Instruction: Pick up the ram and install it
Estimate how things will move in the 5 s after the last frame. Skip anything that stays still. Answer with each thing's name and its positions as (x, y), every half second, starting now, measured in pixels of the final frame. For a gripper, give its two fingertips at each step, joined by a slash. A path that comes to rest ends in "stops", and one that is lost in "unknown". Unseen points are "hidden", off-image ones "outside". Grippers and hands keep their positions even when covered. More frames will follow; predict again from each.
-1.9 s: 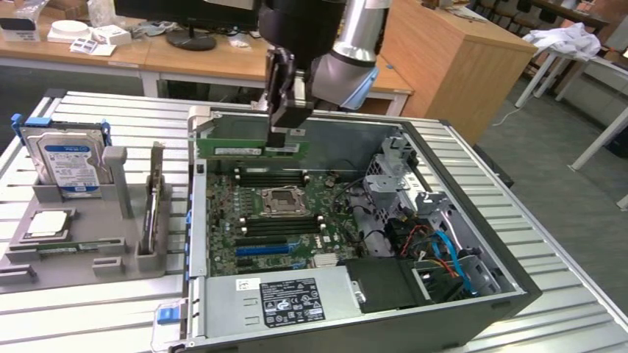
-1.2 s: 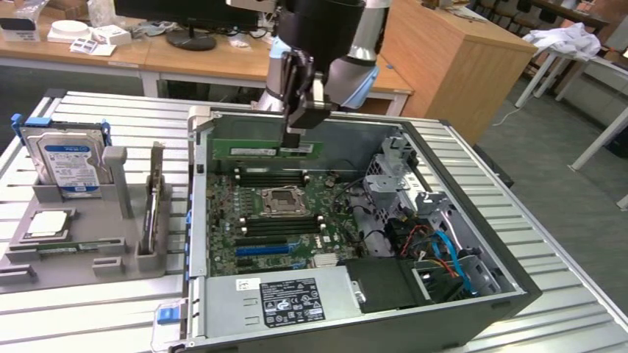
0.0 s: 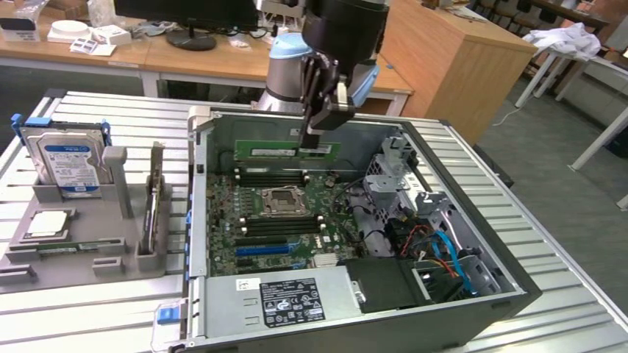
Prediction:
green RAM stick: (287, 151) (297, 151) (305, 151) (312, 152) (313, 152) (312, 149) (310, 145) (308, 140) (307, 137) stops
gripper: (306, 144)/(306, 145) (314, 145)/(315, 145) (322, 145)/(323, 146) (330, 145)/(330, 146) (331, 145)/(331, 146) (330, 144)/(331, 145) (328, 139)/(328, 140) (325, 134)/(326, 135) (324, 131)/(324, 132) (322, 129)/(322, 129) (321, 127)/(321, 127)

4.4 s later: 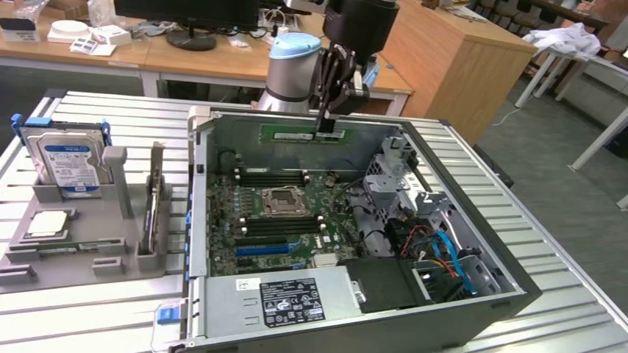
green RAM stick: (305, 135) (304, 135) (304, 135) (303, 135) (303, 135) (302, 137) (301, 141) (300, 144) (299, 147) (298, 151) (297, 154)
gripper: (322, 129)/(323, 130) (321, 127)/(321, 128) (321, 126)/(321, 127) (320, 126)/(321, 127) (320, 128)/(320, 129) (318, 132)/(319, 133) (317, 136)/(318, 137) (316, 139)/(317, 140) (316, 142)/(316, 143) (315, 146)/(315, 146) (314, 149)/(314, 150)

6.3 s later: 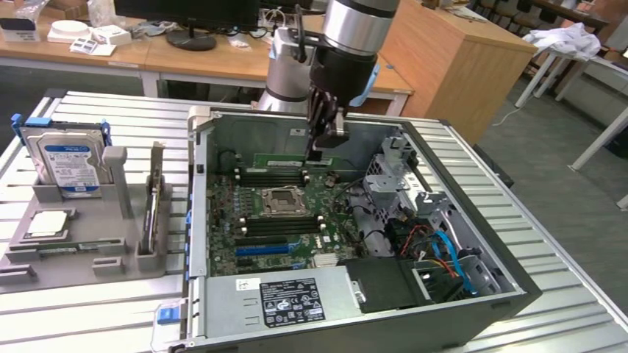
green RAM stick: (295, 162) (295, 164) (294, 167) (294, 170) (294, 172) (293, 174) stops
gripper: (311, 158)/(312, 159) (311, 161)/(311, 161) (310, 163)/(310, 164) (309, 166)/(309, 167) (309, 168)/(309, 169) stops

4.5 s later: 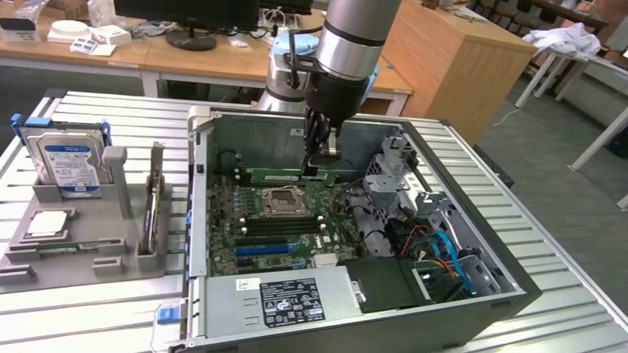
green RAM stick: (292, 176) (292, 177) (293, 178) (293, 179) (293, 180) (293, 180) (293, 182) (292, 184) (292, 187) stops
gripper: (307, 173)/(308, 174) (307, 173)/(308, 174) (308, 174)/(308, 175) (308, 176)/(309, 176) (309, 176)/(309, 177) (309, 176)/(309, 177) (308, 177)/(308, 178) (308, 180)/(308, 180) (306, 183)/(307, 184) stops

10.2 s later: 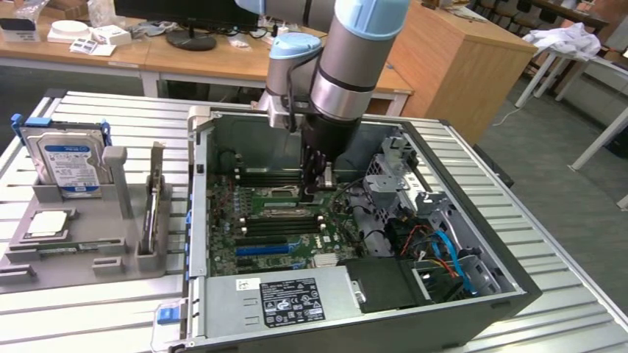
green RAM stick: (289, 203) (289, 205) (288, 207) (288, 209) (287, 210) (287, 212) (286, 213) stops
gripper: (304, 199)/(305, 200) (304, 201)/(304, 202) (303, 203)/(303, 204) (303, 205)/(303, 205) (302, 206)/(303, 207) (302, 208)/(302, 208) (302, 209)/(302, 209) stops

